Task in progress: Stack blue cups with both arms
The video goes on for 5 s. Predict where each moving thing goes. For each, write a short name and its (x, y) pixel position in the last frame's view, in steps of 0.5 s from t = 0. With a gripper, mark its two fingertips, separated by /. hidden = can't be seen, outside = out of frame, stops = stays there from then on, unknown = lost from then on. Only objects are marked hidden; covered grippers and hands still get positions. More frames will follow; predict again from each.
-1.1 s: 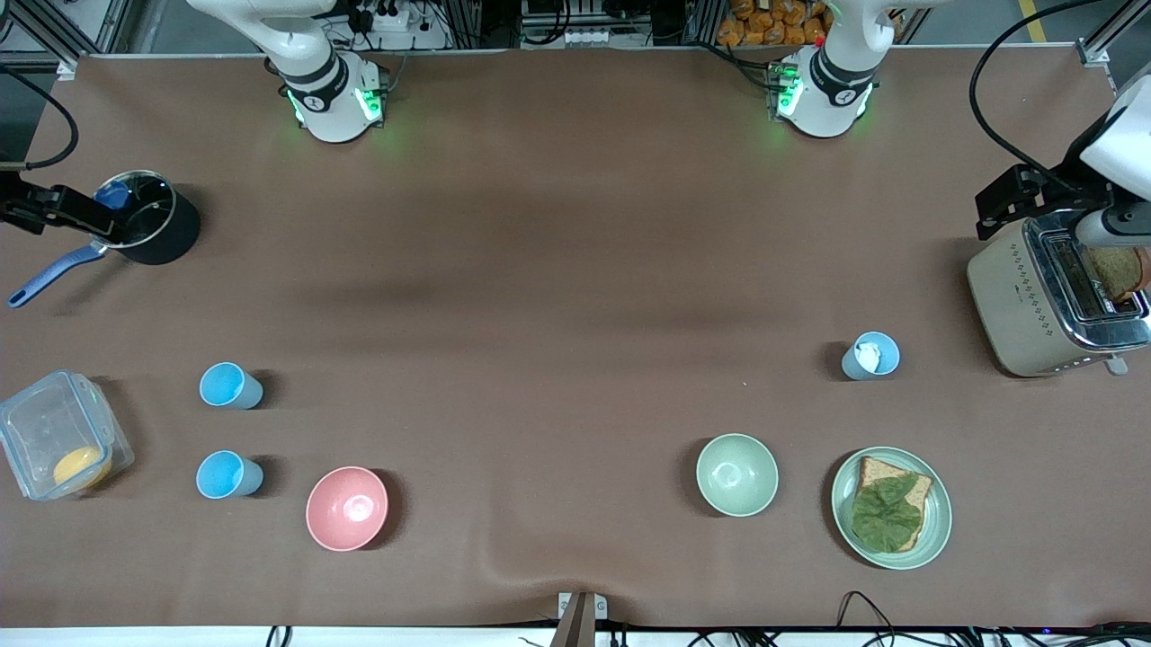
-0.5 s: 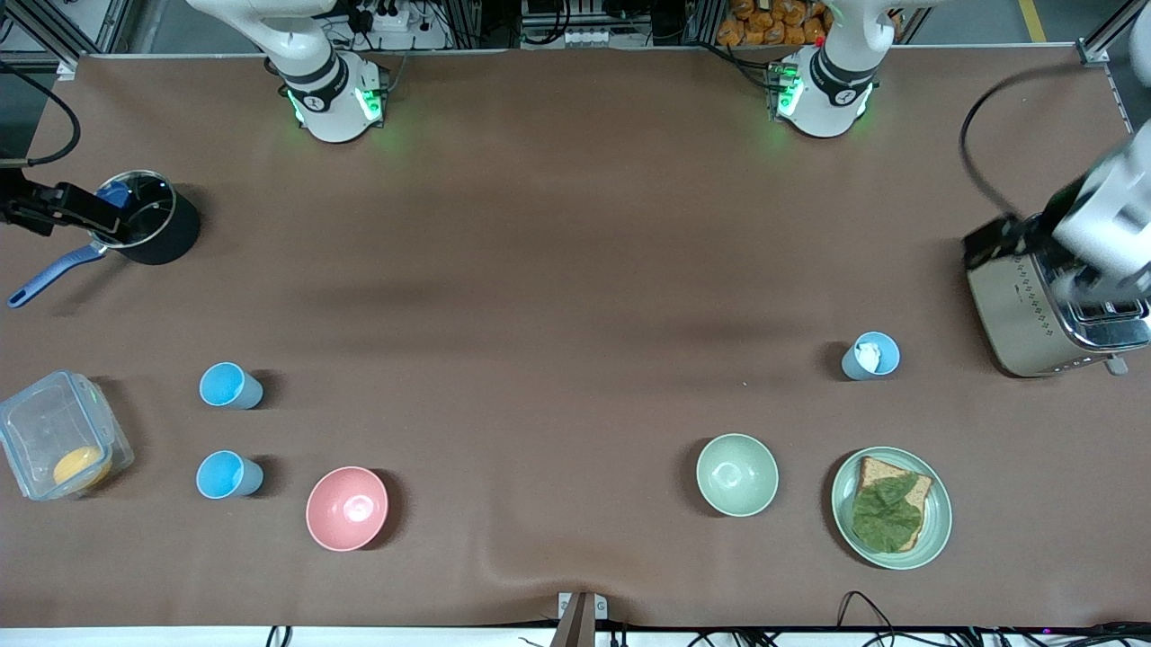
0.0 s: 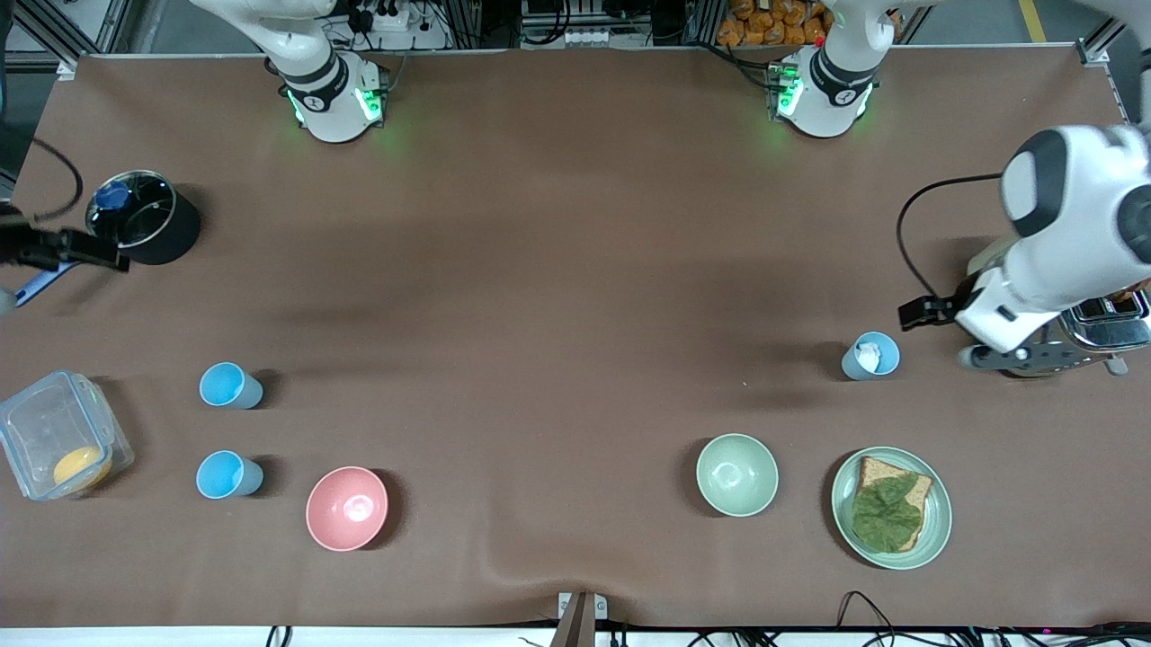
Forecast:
pale blue cup with white contents: (870, 356) (870, 356) (870, 356) (864, 356) (760, 329) (620, 291) (550, 255) hidden hidden hidden (549, 255)
bright blue cup: (230, 385) (230, 385) (230, 385) (230, 385) (230, 385) (230, 384) (230, 379) (230, 376) (301, 353) (372, 329) (446, 301)
robot's left gripper: (905, 327)/(963, 325) (875, 352)/(924, 349) (870, 358)/(904, 356) (883, 358)/(885, 357) (794, 352)/(796, 352) (626, 282)/(628, 282) (567, 251)/(569, 250) (547, 258)/(567, 253) (562, 271)/(613, 256) (729, 308)/(791, 290) (849, 299)/(916, 280)
robot's right gripper: (61, 266)/(126, 266) (96, 322)/(151, 326) (119, 339)/(171, 342) (121, 358)/(173, 362) (147, 375)/(197, 377) (171, 384)/(219, 384) (208, 377)/(229, 377) (214, 380)/(216, 380) (241, 370)/(243, 370) (321, 344)/(323, 344) (445, 297)/(447, 297)

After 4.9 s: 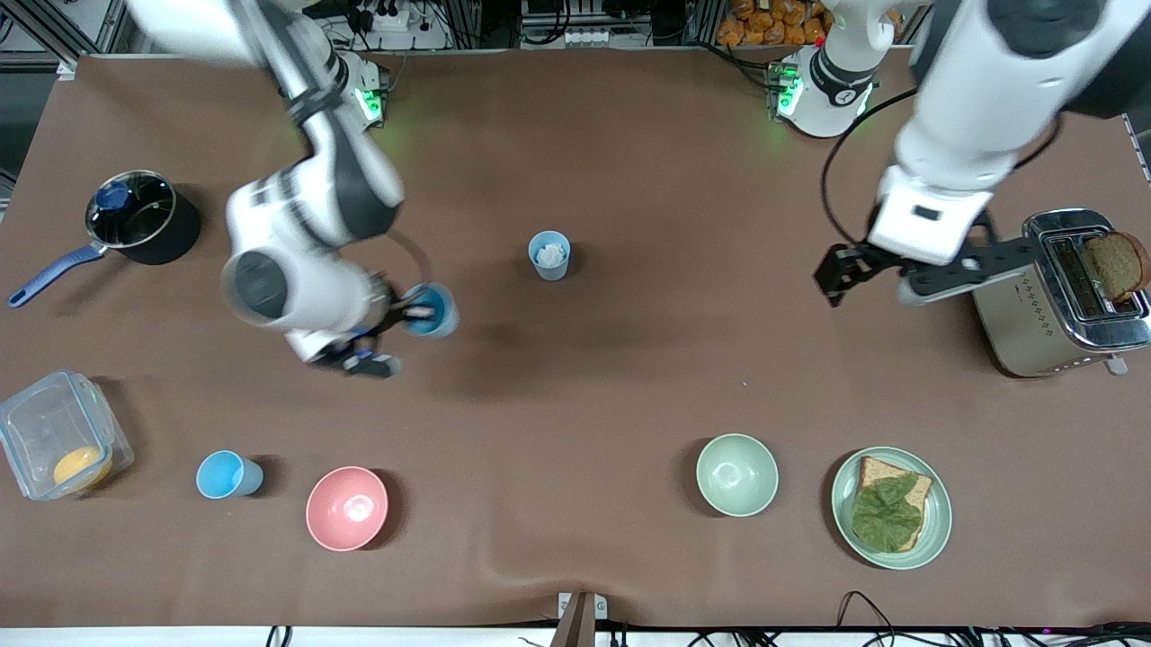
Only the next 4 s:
bright blue cup: (428, 311) (514, 263) (553, 245) stops
robot's left gripper: (831, 301)/(897, 281) (943, 283)/(1014, 273) (965, 255)/(1041, 247) (963, 251)/(1039, 243) (959, 246)/(1035, 238) (953, 241)/(1029, 233) (965, 224)/(1043, 216) stops
robot's right gripper: (413, 314)/(415, 314) (533, 240)/(535, 241) (532, 242)/(534, 243) (540, 234)/(542, 235) (530, 233)/(546, 241) (428, 264)/(480, 277) (264, 278)/(323, 283) (175, 257)/(236, 257) (132, 241)/(197, 238)

